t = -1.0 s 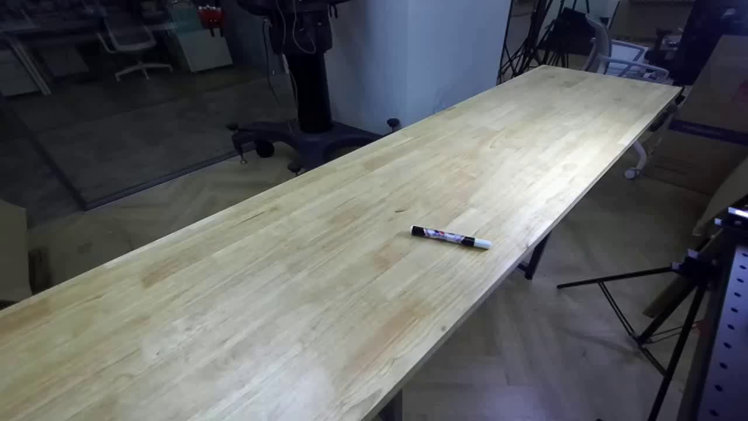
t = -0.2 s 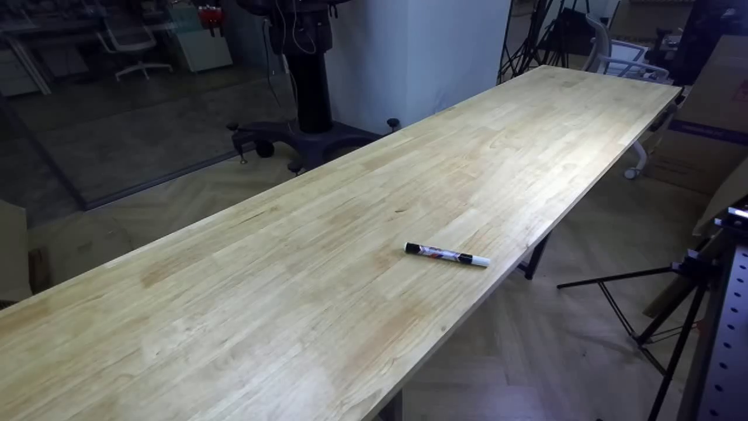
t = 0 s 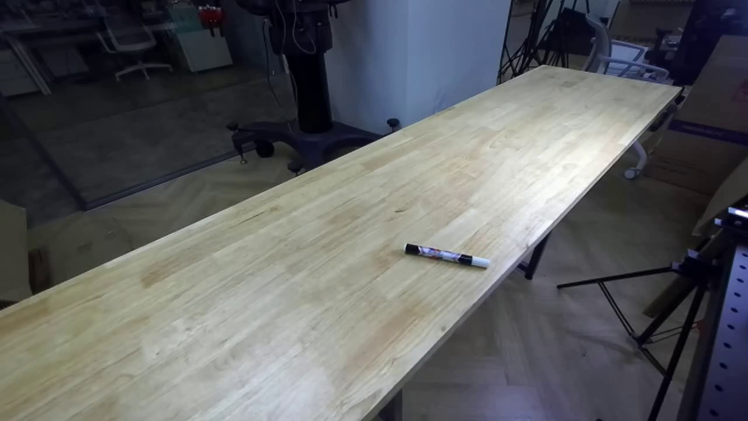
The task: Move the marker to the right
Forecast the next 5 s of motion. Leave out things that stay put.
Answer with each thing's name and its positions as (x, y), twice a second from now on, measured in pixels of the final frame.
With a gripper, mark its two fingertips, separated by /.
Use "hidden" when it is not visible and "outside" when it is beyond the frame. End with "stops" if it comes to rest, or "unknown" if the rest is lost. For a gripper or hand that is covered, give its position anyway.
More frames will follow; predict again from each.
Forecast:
black robot gripper: outside outside (610, 89)/(603, 51) (594, 101)/(590, 60) (538, 141)/(529, 96) (504, 186)/(492, 144) (477, 187)/(477, 146) (454, 217)/(460, 181) (439, 243)/(445, 210) (430, 252)/(438, 224) (429, 251)/(435, 229)

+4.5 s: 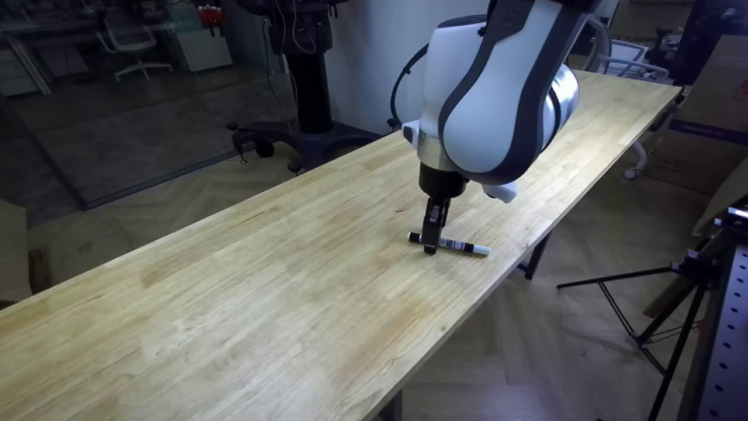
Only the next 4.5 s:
black marker with white cap: (450, 244) (451, 244) (452, 244) (451, 242) (447, 233) (443, 225) (438, 218) (433, 218) (428, 217) (424, 216)
black robot gripper: (429, 253)/(437, 225) (429, 251)/(435, 230) (429, 249)/(432, 235) (428, 246)/(430, 237) (424, 235)/(428, 227) (420, 225)/(426, 218) (414, 216)/(424, 208) (401, 210)/(421, 199) (387, 205)/(419, 191) (379, 201)/(417, 185)

